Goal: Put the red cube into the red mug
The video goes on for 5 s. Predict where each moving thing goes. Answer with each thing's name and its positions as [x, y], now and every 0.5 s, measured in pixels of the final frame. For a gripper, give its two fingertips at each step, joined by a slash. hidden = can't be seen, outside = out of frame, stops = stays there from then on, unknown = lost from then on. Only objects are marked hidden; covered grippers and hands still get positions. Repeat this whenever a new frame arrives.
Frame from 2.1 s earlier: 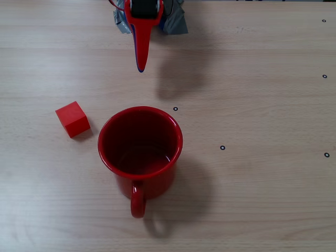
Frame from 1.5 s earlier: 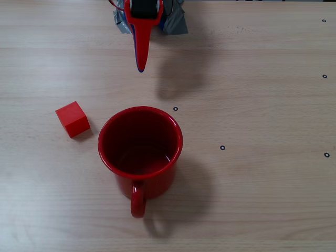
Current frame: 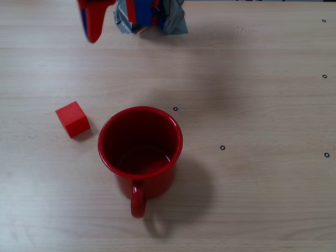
red cube: [73, 120] [73, 120] [73, 120] [73, 120] [73, 119] [74, 115] [73, 103] [66, 69] [88, 35] [113, 22] [134, 48]
red and blue gripper: [93, 41]/[90, 39] [87, 74]/[81, 62] [82, 106]/[72, 86] [79, 129]/[69, 102] [77, 133]/[69, 108] [76, 123]/[71, 106] [75, 111]/[71, 95] [66, 78]/[68, 63] [89, 46]/[91, 34] [117, 35]/[117, 23] [139, 60]/[138, 46]

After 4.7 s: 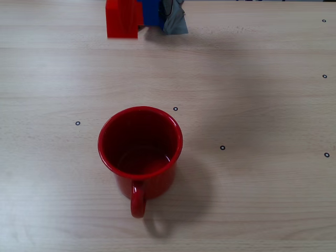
red cube: [122, 18] [140, 64] [147, 107] [142, 128] [138, 130] [143, 145] [146, 163] stops
red and blue gripper: [126, 31]/[125, 19] [146, 74]/[144, 59] [153, 116]/[151, 99] [146, 136]/[144, 119] [143, 138]/[141, 120] [145, 146]/[142, 120] [146, 156]/[142, 120] [143, 129]/[142, 121] [133, 133]/[133, 129] [128, 98]/[129, 97] [125, 57]/[125, 58]

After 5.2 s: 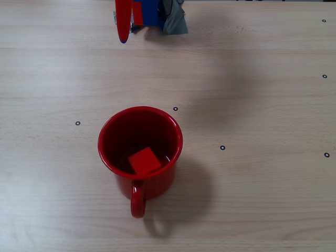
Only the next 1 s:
red and blue gripper: [123, 40]/[123, 42] [135, 60]/[136, 60] [147, 67]/[148, 66]

